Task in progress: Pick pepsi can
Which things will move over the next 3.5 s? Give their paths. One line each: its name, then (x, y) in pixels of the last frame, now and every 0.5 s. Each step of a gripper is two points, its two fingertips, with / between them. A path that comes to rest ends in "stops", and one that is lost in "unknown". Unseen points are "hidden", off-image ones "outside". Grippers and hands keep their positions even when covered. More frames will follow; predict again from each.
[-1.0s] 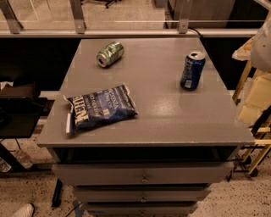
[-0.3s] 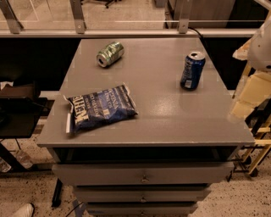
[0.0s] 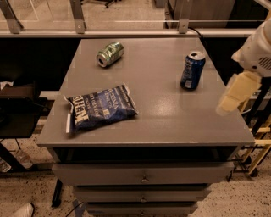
blue Pepsi can: (193, 71) (193, 71) (193, 71) (193, 71) (193, 71) (193, 70) (193, 66) (193, 62)
robot gripper with yellow fingers: (220, 112)/(227, 89) (206, 100)/(216, 79) (199, 89)/(209, 71) (194, 85)/(204, 68) (189, 81)/(199, 65) (185, 77)/(195, 62) (185, 71)/(194, 57) (184, 65)/(192, 53)

